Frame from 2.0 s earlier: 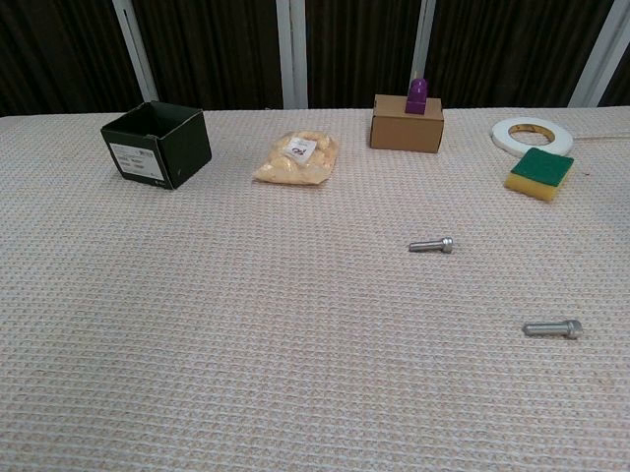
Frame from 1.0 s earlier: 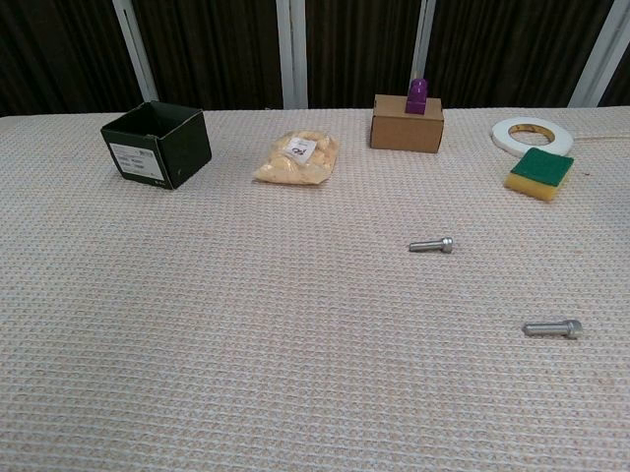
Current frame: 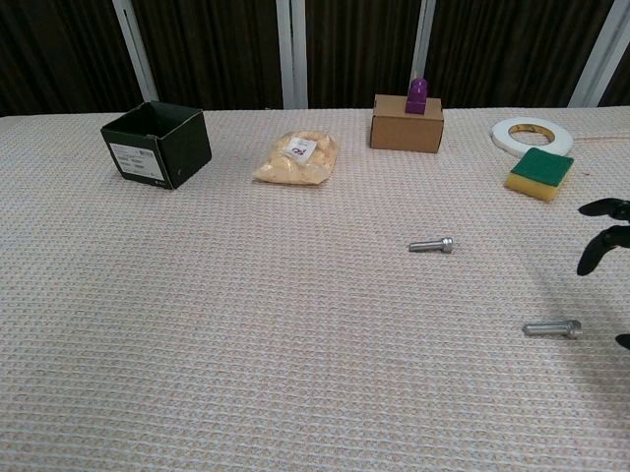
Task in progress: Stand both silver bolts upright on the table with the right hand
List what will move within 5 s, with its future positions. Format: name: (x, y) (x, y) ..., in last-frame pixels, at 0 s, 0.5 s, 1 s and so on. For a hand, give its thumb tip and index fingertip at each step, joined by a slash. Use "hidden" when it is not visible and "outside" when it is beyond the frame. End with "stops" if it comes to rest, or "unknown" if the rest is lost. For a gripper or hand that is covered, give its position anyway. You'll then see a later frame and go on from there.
silver bolt: (553, 329) (553, 329) (553, 329) (553, 329) (553, 329) (553, 329) (554, 329) (556, 325) (558, 292) (551, 274) (537, 253)
right robot hand: (616, 339)/(581, 273) (548, 342)/(525, 290) (524, 336)/(510, 295) (533, 339)/(525, 308) (533, 337)/(528, 313) (533, 339)/(531, 319) (535, 336)/(535, 321) (537, 332)/(540, 318) (540, 299)/(543, 283) (537, 277)/(543, 263) (529, 249)/(536, 238)

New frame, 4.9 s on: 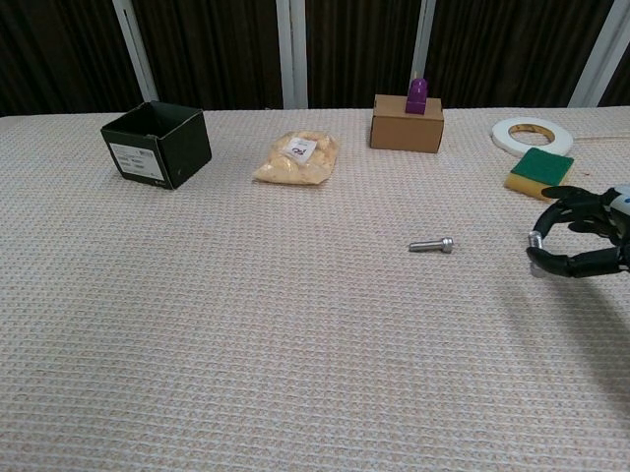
silver bolt: (537, 255) (540, 254) (542, 273) (544, 284) (546, 288) (550, 290) (556, 291) stops
right robot hand: (528, 251)/(535, 239) (532, 250)/(540, 238) (534, 268)/(542, 258) (536, 278)/(545, 268) (538, 282)/(546, 271) (542, 284)/(550, 273) (554, 285)/(546, 273) (560, 287)/(549, 272) (530, 259)/(509, 223) (483, 234)/(468, 200) (448, 225)/(438, 193)

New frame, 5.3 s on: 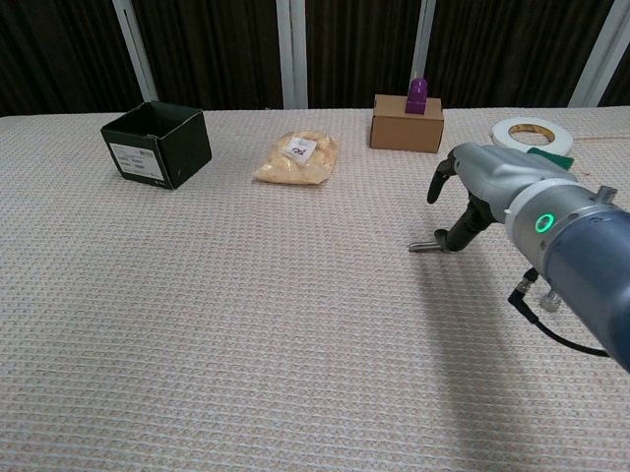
silver bolt: (432, 246) (432, 246) (432, 246) (432, 246) (433, 246) (435, 247) (433, 245) (425, 238) (420, 232) stops
right robot hand: (437, 233)/(430, 202) (428, 246)/(424, 222) (421, 248)/(417, 231) (415, 249)/(413, 238) (416, 255)/(415, 245) (417, 254)/(418, 245) (415, 249)/(417, 241) (410, 236)/(412, 227) (414, 228)/(415, 219) (417, 228)/(419, 219) (419, 232)/(417, 213)

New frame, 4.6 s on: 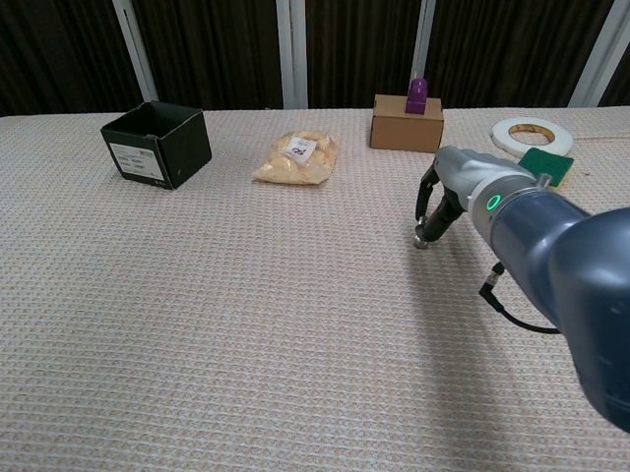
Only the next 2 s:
right robot hand: (417, 228)/(419, 219) (419, 233)/(416, 211) (428, 190)/(427, 128) (530, 157)/(525, 57) outside

